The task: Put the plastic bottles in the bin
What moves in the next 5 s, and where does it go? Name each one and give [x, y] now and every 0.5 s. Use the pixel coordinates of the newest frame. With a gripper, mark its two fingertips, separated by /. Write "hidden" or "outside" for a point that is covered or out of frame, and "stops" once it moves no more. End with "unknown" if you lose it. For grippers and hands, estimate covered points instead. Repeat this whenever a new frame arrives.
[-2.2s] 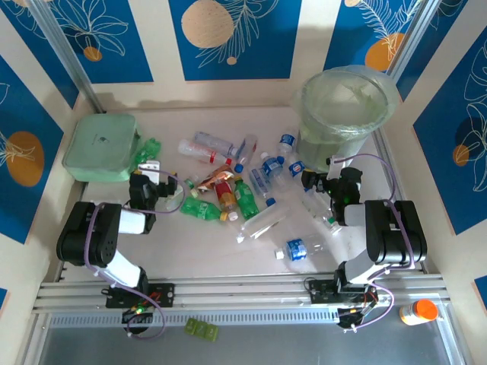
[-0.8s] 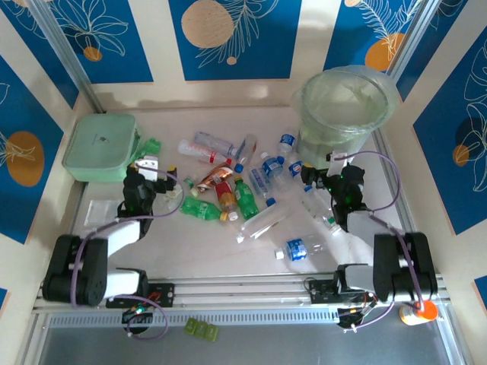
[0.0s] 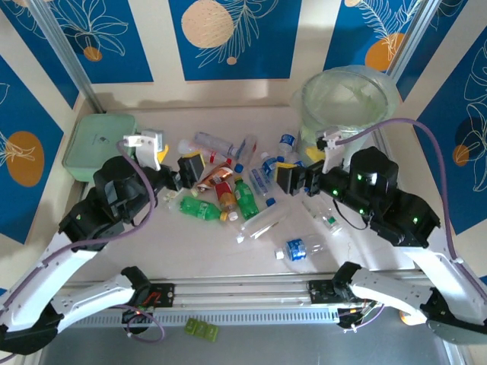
clear bottle with blue label and white cap: [303, 248] [303, 248] [303, 248] [303, 247] [303, 246] [299, 234] [294, 188] [313, 124] [345, 89] [341, 105] [337, 117]
robot's left gripper: [170, 146]/[200, 152] [164, 169]/[196, 169] [167, 170]/[198, 175] [169, 168]/[199, 175] [170, 168]/[200, 175] [183, 170]/[211, 181] [198, 163]/[224, 174] [202, 172]/[227, 184] stops
robot's right gripper: [277, 164]/[306, 150] [297, 220]/[313, 231] [306, 233]/[321, 258] [306, 233]/[315, 257] [305, 235]/[312, 251] [303, 229]/[312, 242] [288, 177]/[301, 182] [329, 85]/[344, 90] [346, 87]/[359, 93] [332, 106]/[344, 111] [321, 115]/[341, 123]

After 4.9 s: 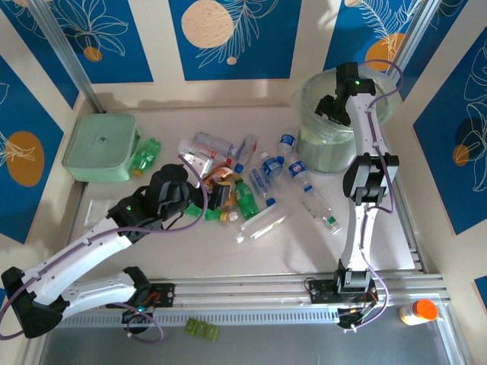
clear bottle with green neck band: hidden hidden hidden hidden [179, 194] [178, 194] [175, 193] [169, 193] [169, 192] [168, 185] [187, 155]
robot's left gripper: [201, 171]/[227, 184] [201, 170]/[227, 184] [199, 171]/[225, 182] [167, 154]/[197, 150] [167, 165]/[193, 163] [165, 185]/[192, 188] [163, 188]/[187, 191] [161, 190]/[179, 189] [165, 196]/[181, 195] [161, 188]/[176, 187] [176, 152]/[189, 148]
robot's right gripper: [322, 116]/[339, 123] [326, 107]/[345, 116] [330, 92]/[351, 100] [272, 158]/[290, 154] [262, 179]/[280, 175] [254, 190]/[273, 186] [254, 191]/[272, 187] [254, 193]/[272, 188] [253, 193]/[272, 189] [256, 193]/[274, 189] [256, 184]/[275, 174]

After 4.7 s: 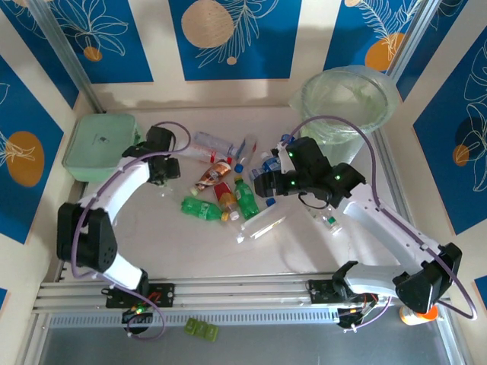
clear bottle with green neck band: [164, 174] [202, 143] [230, 152] [250, 158] [258, 157] [286, 144] [321, 118] [327, 111] [333, 103] hidden hidden
robot's left gripper: [157, 174]/[172, 172] [204, 143]/[212, 139] [240, 140]/[243, 142] [260, 156]/[261, 159] [263, 155]/[263, 159] [221, 140]/[239, 154] [184, 159]/[212, 166] [189, 164]/[216, 172] stops
robot's right gripper: [258, 186]/[278, 182] [252, 170]/[269, 163] [258, 149]/[269, 148] [247, 134]/[253, 132] [248, 135]/[252, 134] [292, 116]/[296, 117] [345, 87]/[353, 92] [369, 70]/[378, 76] [333, 92]/[342, 96] [323, 108]/[334, 112] [325, 104]/[340, 109]

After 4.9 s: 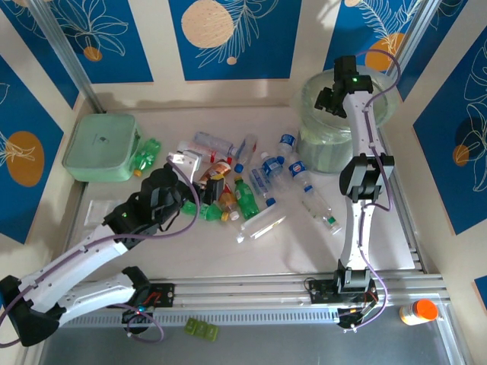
green bottle with yellow cap: [147, 156] [147, 156] [147, 156] [147, 156] hidden [147, 156] [149, 156] [150, 156] [153, 159] [166, 170] [177, 160]
robot's left gripper: [191, 163]/[220, 175] [188, 163]/[218, 174] [192, 165]/[221, 177] [188, 158]/[217, 163] [161, 144]/[189, 142] [143, 139]/[167, 139] [142, 147]/[163, 150] [139, 154]/[156, 155] [149, 155]/[160, 155] [162, 172]/[177, 171] [165, 173]/[178, 172]
robot's right gripper: [323, 107]/[337, 112] [340, 76]/[359, 82] [289, 134]/[306, 134] [266, 187]/[283, 180] [274, 186]/[290, 181] [273, 180]/[287, 178] [270, 182]/[284, 180] [268, 183]/[281, 182] [265, 185]/[279, 184] [261, 186]/[275, 184] [258, 187]/[272, 185]

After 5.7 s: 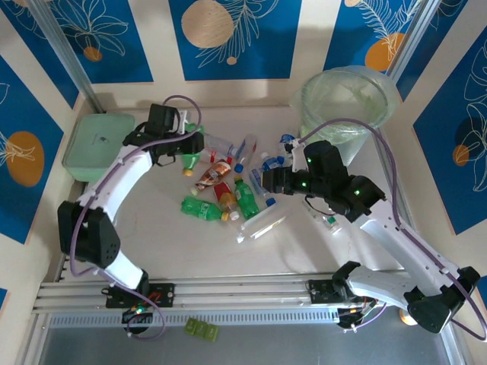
green bottle with yellow cap: [192, 148] [218, 154] [246, 161] [257, 158] [268, 151] [295, 135] [322, 118] [345, 105] [340, 114] hidden hidden
robot's left gripper: [188, 144]/[201, 143] [247, 154]/[253, 158] [256, 157]/[260, 163] [256, 158]/[261, 164] [244, 149]/[254, 160] [206, 149]/[226, 157] [212, 163]/[232, 171] stops
robot's right gripper: [264, 177]/[278, 175] [266, 154]/[280, 155] [250, 143]/[264, 146] [247, 146]/[257, 148] [268, 128]/[278, 131] [334, 76]/[346, 85] [350, 69]/[366, 76] [341, 95]/[356, 100] [332, 111]/[346, 117] [321, 113]/[341, 123] [328, 93]/[351, 104]

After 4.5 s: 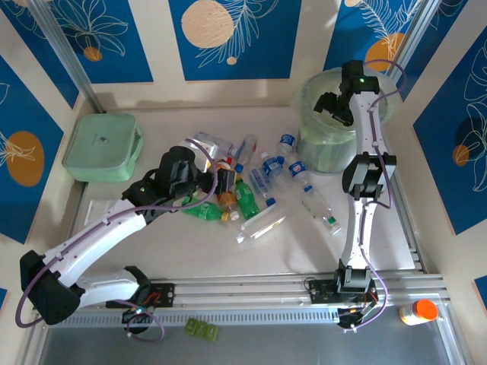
clear bottle with green neck band: [320, 211] [320, 211] [320, 211] [320, 211] [320, 211] [320, 211] [319, 212] [311, 208] [307, 220] [305, 223] [303, 217]
robot's left gripper: [212, 163]/[233, 172] [212, 165]/[233, 173] [224, 167]/[243, 177] [201, 172]/[223, 183] [202, 176]/[223, 189] stops
robot's right gripper: [321, 113]/[341, 123] [329, 91]/[352, 101] [299, 91]/[325, 93] [286, 170]/[310, 166] [295, 210]/[318, 208] [304, 204]/[333, 205] [305, 206]/[329, 207] [304, 205]/[319, 206] [301, 214]/[315, 218] [296, 219]/[315, 223] [298, 214]/[313, 218]

